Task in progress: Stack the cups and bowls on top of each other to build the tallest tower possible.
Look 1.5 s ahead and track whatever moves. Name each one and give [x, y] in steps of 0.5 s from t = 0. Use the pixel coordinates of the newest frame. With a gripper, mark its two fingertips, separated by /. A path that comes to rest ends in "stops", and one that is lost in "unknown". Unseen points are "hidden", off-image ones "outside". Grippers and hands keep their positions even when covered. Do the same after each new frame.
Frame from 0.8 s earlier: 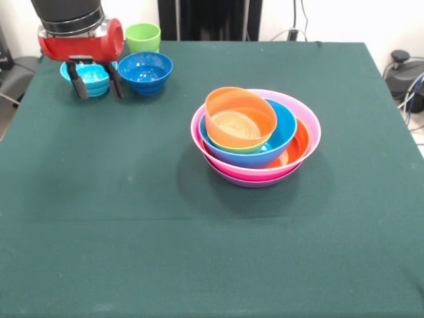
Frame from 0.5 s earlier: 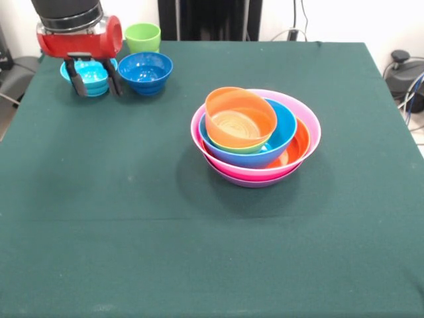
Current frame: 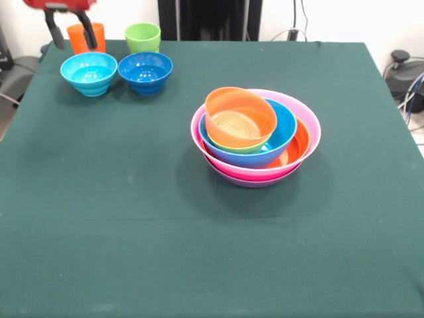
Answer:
gripper: [89, 45]/[66, 44] [75, 18]/[53, 16] [124, 20]/[100, 20] [154, 15]/[130, 17]

